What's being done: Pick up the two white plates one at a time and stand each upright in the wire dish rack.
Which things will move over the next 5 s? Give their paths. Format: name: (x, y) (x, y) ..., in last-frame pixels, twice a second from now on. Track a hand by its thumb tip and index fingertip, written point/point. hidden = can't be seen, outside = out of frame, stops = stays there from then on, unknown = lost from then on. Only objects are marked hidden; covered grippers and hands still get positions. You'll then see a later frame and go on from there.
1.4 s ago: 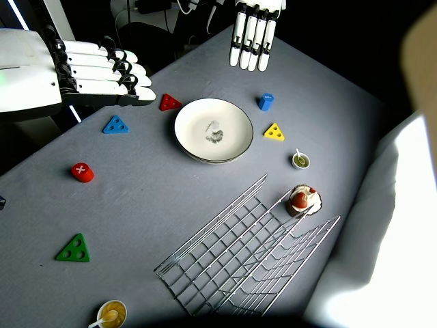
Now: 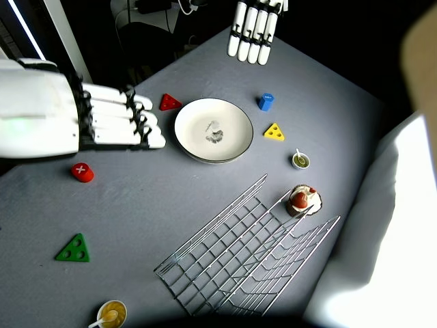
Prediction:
white plate with black rim: (214, 130) (214, 130) (214, 130) (214, 130) (214, 130) (214, 130) (214, 130) (213, 133) (210, 140) (208, 145) (208, 147)
left robot hand: (72, 123)/(152, 105) (75, 118)/(156, 103) (79, 114)/(160, 101) (82, 109)/(164, 100) (83, 109)/(161, 94) (84, 109)/(159, 89) (85, 109)/(156, 83) (90, 115)/(159, 90) (102, 128)/(167, 100) (117, 150)/(176, 111) (135, 160)/(187, 115)
right robot hand: (192, 7)/(231, 55) (187, 13)/(221, 63) (183, 18)/(210, 70) (178, 24)/(199, 77) (182, 38)/(203, 89) (185, 51)/(206, 101) (188, 65)/(210, 113) (186, 70)/(207, 118) (179, 78)/(201, 126) (174, 85)/(196, 134) (171, 88)/(194, 137)

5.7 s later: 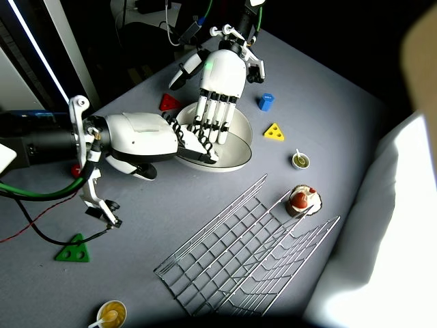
white plate with black rim: (208, 148) (209, 149) (212, 153) (213, 154) (200, 139) (206, 128) (218, 133) (226, 160) (234, 191) (236, 214) (239, 240)
left robot hand: (155, 176)/(203, 136) (174, 172)/(206, 135) (184, 172)/(208, 135) (180, 157)/(207, 128) (181, 132)/(210, 107) (190, 116)/(229, 87) (199, 116)/(252, 87) (210, 139)/(268, 119) (220, 168)/(283, 159) (218, 187)/(280, 187) (217, 201)/(283, 220)
right robot hand: (171, 89)/(194, 137) (171, 89)/(195, 137) (173, 87)/(200, 137) (192, 76)/(224, 126) (211, 68)/(251, 114) (231, 67)/(271, 110) (238, 58)/(273, 107) (241, 57)/(278, 103) (243, 58)/(284, 98) (241, 59)/(281, 99) (233, 59)/(271, 100)

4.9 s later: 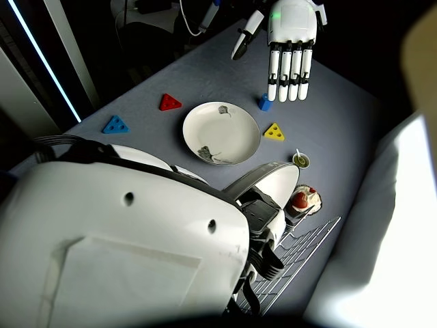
white plate with black rim: (238, 238) (242, 249) (245, 252) (249, 252) (252, 260) (250, 262) (241, 268) stops
left robot hand: (216, 198)/(281, 217) (224, 210)/(288, 232) (231, 217)/(294, 239) (236, 213)/(298, 238) (240, 221)/(292, 245) (242, 226)/(285, 246) (233, 238)/(270, 256) (242, 222)/(284, 257) (251, 200)/(304, 247) (243, 176)/(313, 212) (208, 155)/(301, 151)
right robot hand: (233, 59)/(271, 100) (233, 59)/(271, 100) (231, 58)/(268, 100) (224, 56)/(255, 99) (221, 56)/(245, 99) (217, 53)/(238, 97) (214, 52)/(232, 96) (208, 54)/(224, 99) (206, 59)/(221, 104) (205, 63)/(221, 108) (204, 65)/(220, 111)

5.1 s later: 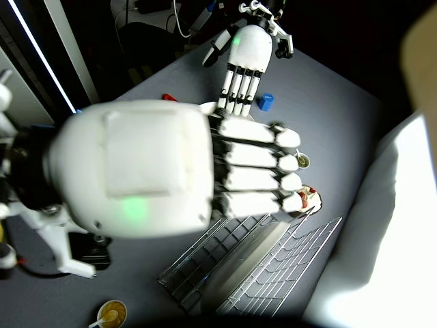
white plate with leaf pattern: (221, 132) (222, 128) (224, 125) (225, 121) (225, 121) (225, 121) (225, 121) (220, 120) (214, 119) (206, 117) (190, 111)
left robot hand: (201, 150)/(299, 139) (196, 148)/(276, 128) (190, 145)/(252, 118) (184, 142)/(229, 107) (190, 141)/(234, 102) (196, 139)/(239, 96) (204, 141)/(240, 103) (201, 135)/(229, 99) (194, 126)/(216, 93) (186, 117)/(202, 86) (172, 105)/(189, 77)
right robot hand: (204, 66)/(220, 112) (203, 66)/(219, 112) (202, 67)/(218, 111) (201, 67)/(217, 111) (201, 67)/(217, 111) (201, 68)/(217, 111) (201, 68)/(218, 111) (208, 68)/(228, 111) (215, 67)/(241, 110) (223, 66)/(254, 109) (232, 60)/(268, 102)

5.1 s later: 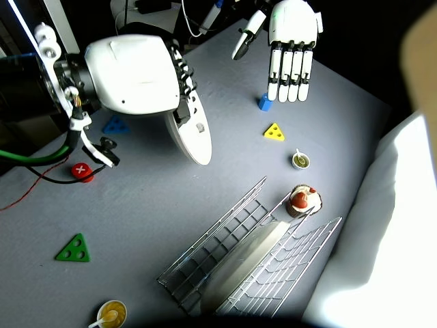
white plate with leaf pattern: (187, 109) (196, 102) (203, 133) (217, 172) (223, 163) (229, 182) (235, 202) (232, 210) (234, 222) (234, 227) (233, 230)
left robot hand: (169, 102)/(186, 75) (174, 89)/(201, 63) (184, 113)/(221, 91) (198, 147)/(244, 128) (205, 140)/(257, 128) (207, 155)/(267, 157) (208, 171)/(277, 186) (210, 175)/(275, 196) (221, 189)/(277, 210) (221, 177)/(270, 210) (221, 164)/(269, 203)
right robot hand: (234, 59)/(271, 100) (238, 55)/(277, 95) (240, 50)/(276, 90) (238, 44)/(272, 84) (235, 38)/(270, 79) (231, 36)/(267, 77) (228, 33)/(264, 75) (219, 32)/(250, 75) (212, 34)/(242, 79) (210, 31)/(240, 75) (209, 28)/(238, 72)

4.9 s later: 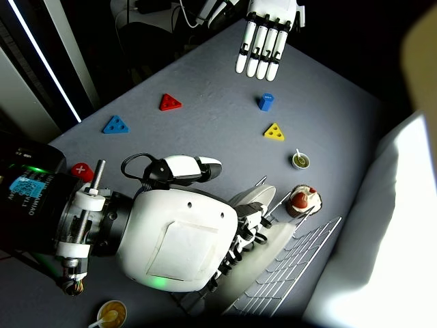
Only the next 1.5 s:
left robot hand: (221, 167)/(266, 209) (221, 149)/(285, 177) (222, 131)/(304, 145) (222, 116)/(320, 120)

